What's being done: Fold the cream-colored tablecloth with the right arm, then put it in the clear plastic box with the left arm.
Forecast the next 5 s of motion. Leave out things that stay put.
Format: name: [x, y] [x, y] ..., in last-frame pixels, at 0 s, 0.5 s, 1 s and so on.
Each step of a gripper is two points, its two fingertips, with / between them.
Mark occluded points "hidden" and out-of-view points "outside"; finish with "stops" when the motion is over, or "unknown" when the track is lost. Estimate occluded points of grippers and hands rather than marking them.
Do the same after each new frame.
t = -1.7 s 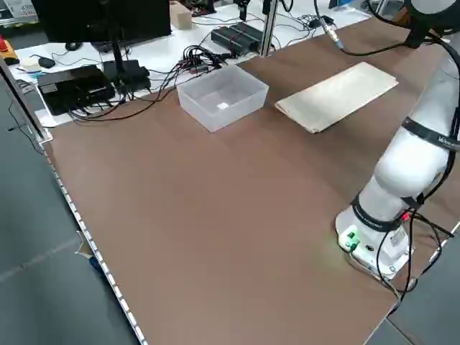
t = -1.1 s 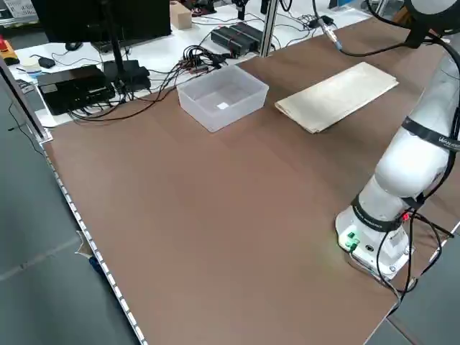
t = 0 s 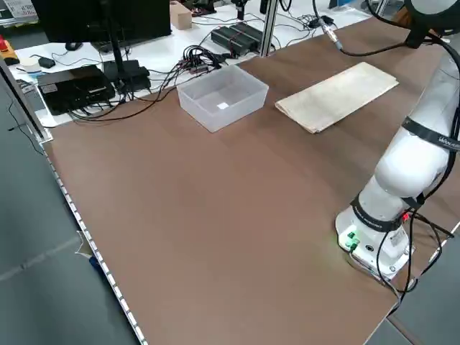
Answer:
right gripper: outside [396, 26]/[407, 27] [391, 35]/[402, 37] [382, 51]/[393, 52] [377, 58]/[388, 60] [375, 61]/[386, 63] [372, 64]/[383, 66] [371, 67]/[382, 67] [370, 70]/[381, 69] [369, 73]/[379, 70] [368, 73]/[376, 70]

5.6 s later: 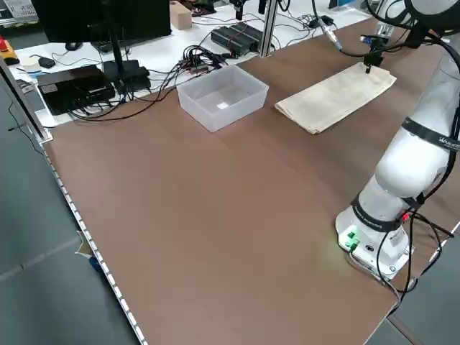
cream-colored tablecloth: [336, 97] [340, 94] [344, 91] [347, 88] [349, 85] [349, 83] [349, 81] [348, 80] [344, 82] [340, 83] [335, 86]
right gripper: [367, 73]/[372, 70] [371, 64]/[376, 61] [374, 56]/[380, 52] [378, 48]/[383, 44] [381, 43]/[385, 39] [382, 39]/[386, 35] [382, 36]/[385, 32] [377, 36]/[381, 32] [366, 40]/[370, 36] [355, 44]/[359, 41] [346, 50]/[350, 46]

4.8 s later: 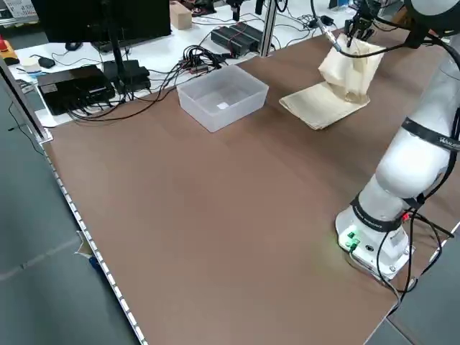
cream-colored tablecloth: [337, 84] [333, 88] [328, 92] [328, 93] [328, 94] [327, 95] [326, 99] [325, 100] stops
right gripper: [348, 47]/[352, 43] [343, 55]/[348, 51] [339, 63]/[343, 59] [338, 65]/[342, 61] [337, 67]/[342, 63] [336, 70]/[341, 66] [335, 76]/[339, 72] [333, 77]/[337, 73] [331, 76]/[336, 73] [327, 70]/[336, 71] [323, 64]/[336, 69]

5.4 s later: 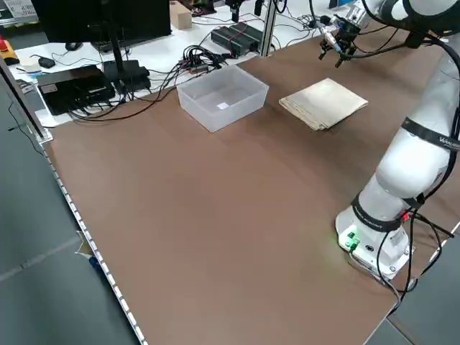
left gripper: [235, 22]/[257, 16] [235, 22]/[257, 16] [235, 22]/[257, 16] [236, 24]/[259, 18] [243, 30]/[266, 23] [262, 42]/[285, 32] [273, 66]/[292, 55] [283, 91]/[299, 78] [284, 101]/[299, 88] [286, 109]/[299, 95] [289, 112]/[301, 98]

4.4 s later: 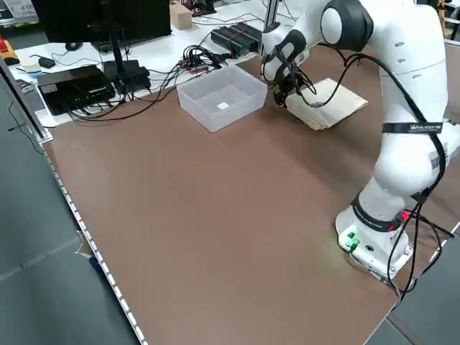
left gripper: [285, 109]/[298, 95] [288, 111]/[300, 98] [291, 114]/[301, 101] [293, 115]/[300, 105] [296, 108]/[300, 100] [298, 95]/[302, 89] [301, 83]/[305, 78] [312, 80]/[316, 76] [330, 85]/[333, 80] [322, 82]/[329, 74] [314, 79]/[326, 67]

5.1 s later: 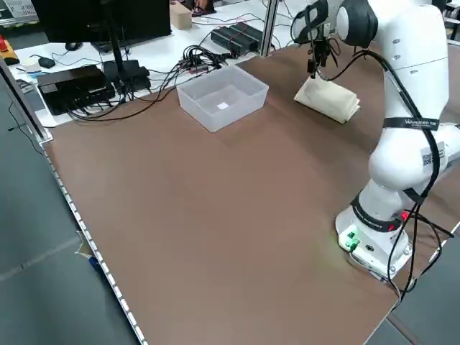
left gripper: [313, 78]/[325, 66] [304, 77]/[317, 63] [301, 78]/[314, 64] [302, 81]/[314, 67] [302, 85]/[315, 70] [301, 100]/[314, 85] [302, 109]/[313, 94] [303, 109]/[313, 95] [304, 108]/[313, 96] [304, 103]/[312, 93] [303, 96]/[310, 87]

